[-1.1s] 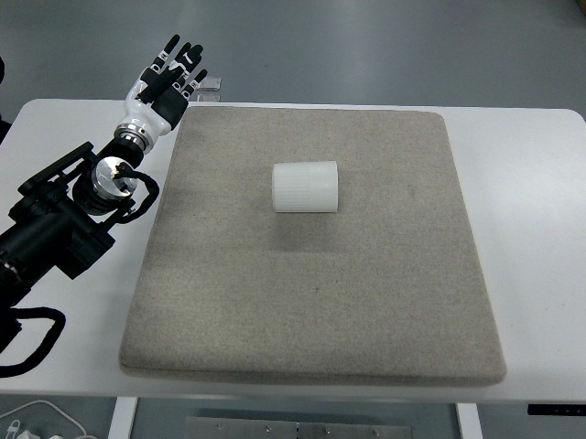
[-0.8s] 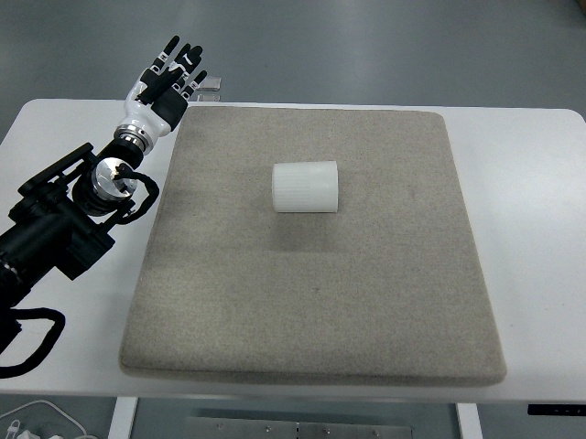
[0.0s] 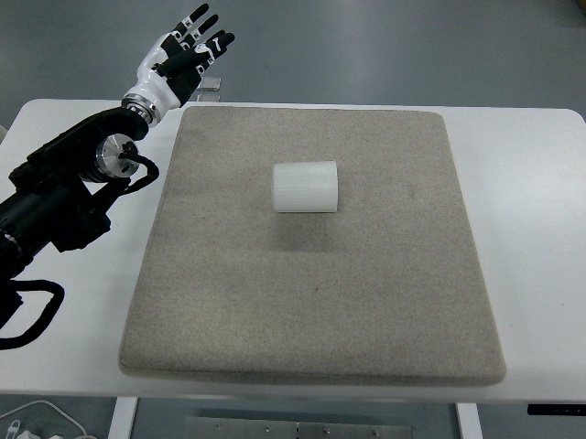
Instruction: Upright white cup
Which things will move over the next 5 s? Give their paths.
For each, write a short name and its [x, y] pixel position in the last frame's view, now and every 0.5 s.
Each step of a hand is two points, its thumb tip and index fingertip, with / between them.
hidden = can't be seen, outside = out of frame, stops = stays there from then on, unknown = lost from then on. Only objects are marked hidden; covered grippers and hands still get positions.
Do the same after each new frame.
white cup: [305, 187] [305, 187] [305, 187] [305, 187] [305, 187] [305, 188] [305, 187] [311, 170] [309, 129] [285, 103] [267, 91]
black and white robot hand: [233, 36]/[206, 5] [299, 81]/[292, 15] [320, 152]/[338, 78] [321, 194]/[353, 127] [321, 207]/[353, 144] [317, 218]/[349, 159] [318, 214]/[347, 162] [325, 191]/[348, 144] [323, 141]/[335, 90] [291, 106]/[294, 54] [268, 94]/[264, 37]

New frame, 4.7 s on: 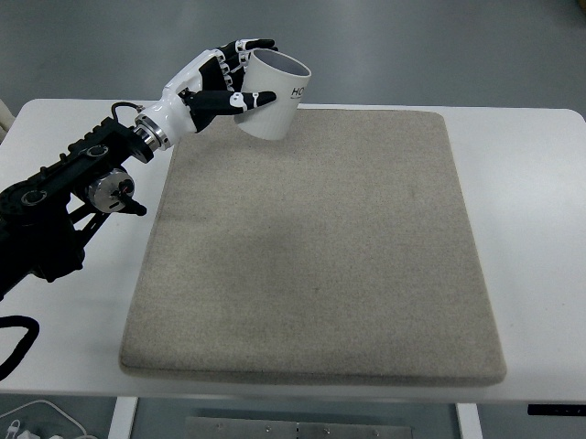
white cup: [272, 94] [264, 88] [261, 114] [260, 137] [261, 156] [273, 168] [270, 173] [265, 175] stops
black and white robot hand: [275, 96]/[274, 42] [263, 94]/[256, 34] [261, 121]/[258, 65] [262, 146]/[261, 91] [263, 165]/[265, 111] [276, 177]/[278, 125] [273, 175]/[272, 115] [264, 163]/[260, 92] [241, 106]/[228, 34] [217, 53]/[187, 3] [204, 46]/[173, 21]

